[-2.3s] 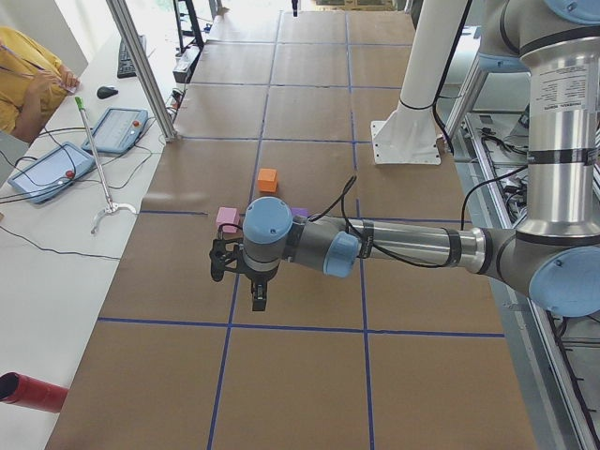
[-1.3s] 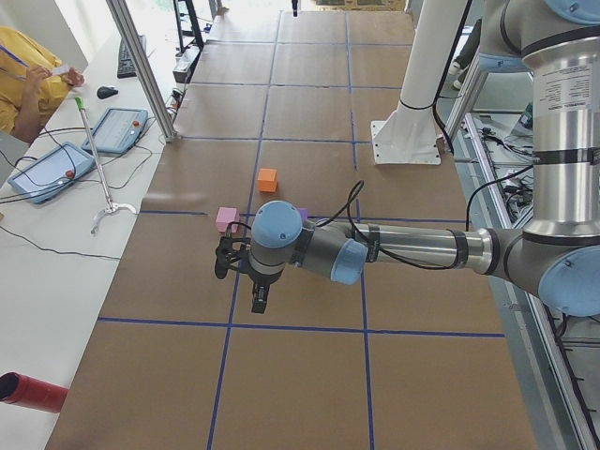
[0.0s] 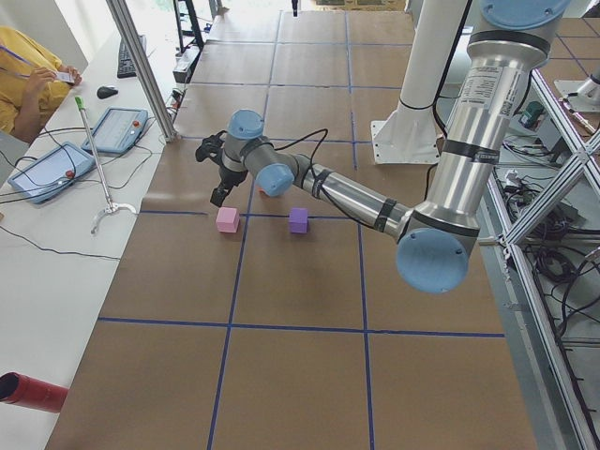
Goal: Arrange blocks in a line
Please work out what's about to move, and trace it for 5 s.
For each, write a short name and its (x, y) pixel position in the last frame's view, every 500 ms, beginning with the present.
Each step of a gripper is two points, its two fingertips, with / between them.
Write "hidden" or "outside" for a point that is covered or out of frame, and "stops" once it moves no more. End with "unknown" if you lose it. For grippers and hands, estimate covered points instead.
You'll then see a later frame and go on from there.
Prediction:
orange block: (267, 180) (267, 180) (267, 180) (267, 180) (267, 180) (267, 180) (267, 180) (267, 180) (256, 184) (258, 196) (262, 208)
robot's left gripper: (218, 207)/(234, 188) (245, 171)/(256, 153) (258, 179)/(268, 162) (259, 181)/(268, 165) (258, 186)/(266, 170) (259, 186)/(267, 170) (263, 187)/(271, 172) (262, 187)/(267, 177) (253, 192)/(257, 182) (255, 213)/(259, 202) (262, 221)/(266, 210)

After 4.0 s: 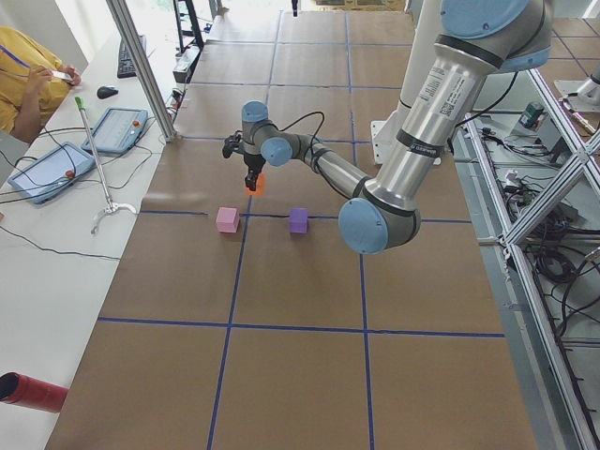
orange block: (255, 185) (258, 197) (262, 209) (264, 218) stops
robot's left gripper: (253, 193)/(257, 183) (255, 215)/(259, 204) (263, 222)/(266, 211) (264, 225)/(267, 214) (263, 226)/(266, 214) (263, 226)/(267, 215) (262, 230)/(268, 212) (256, 227)/(262, 207) (241, 213)/(246, 191) (223, 221)/(231, 198) (205, 265)/(219, 239)

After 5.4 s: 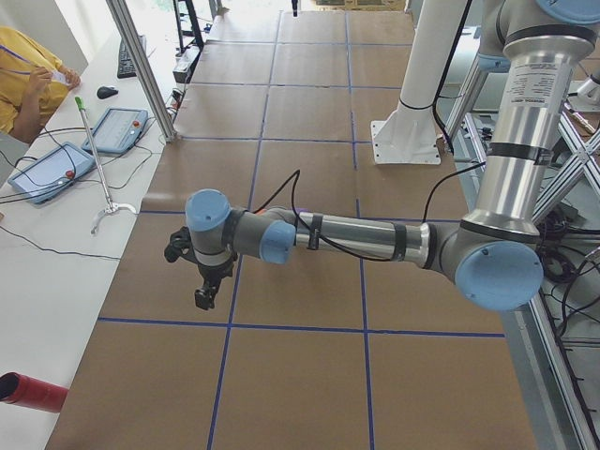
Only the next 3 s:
robot's left gripper: (218, 315)/(236, 286) (233, 333)/(252, 303) (237, 330)/(254, 299) (235, 328)/(252, 297) (234, 326)/(250, 294) (237, 328)/(249, 294) (241, 328)/(250, 294)

